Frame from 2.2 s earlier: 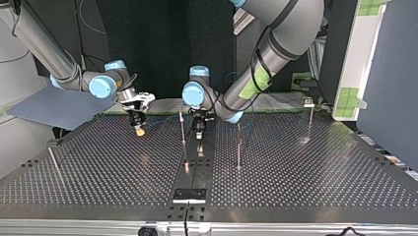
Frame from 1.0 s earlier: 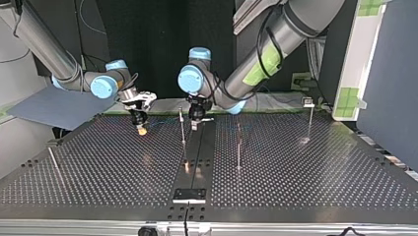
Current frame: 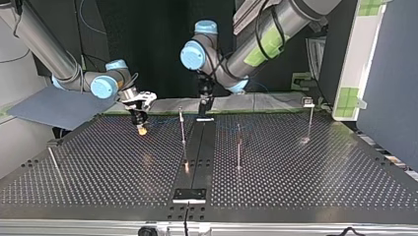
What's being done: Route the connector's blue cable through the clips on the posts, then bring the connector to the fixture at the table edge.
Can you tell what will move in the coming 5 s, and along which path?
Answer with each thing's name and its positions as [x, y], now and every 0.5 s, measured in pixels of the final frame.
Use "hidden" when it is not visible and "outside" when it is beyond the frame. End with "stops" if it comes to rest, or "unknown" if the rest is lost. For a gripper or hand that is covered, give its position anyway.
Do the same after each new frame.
robot's left gripper: [206, 99] [189, 98] [186, 97] [190, 97] [190, 97] [184, 90] [187, 86] [192, 82] [203, 75] [215, 64] [226, 51]

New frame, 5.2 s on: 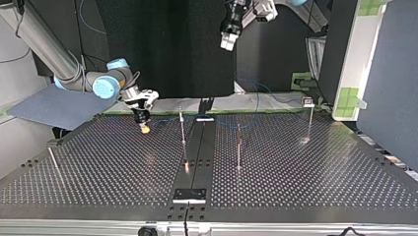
thin blue cable: [233, 125] [227, 124] [221, 124] [213, 122] [200, 118] [198, 119] [199, 123] [199, 118] stops
small cable connector: [146, 130] [127, 134] [107, 137] [86, 136] [54, 135] [52, 134] [63, 130] [55, 132] [54, 133] [52, 136] [51, 139]
robot's right gripper: [148, 127] [133, 132] [112, 133] [92, 133] [60, 132] [53, 134] [66, 127] [57, 128] [57, 131] [56, 135] [54, 136]

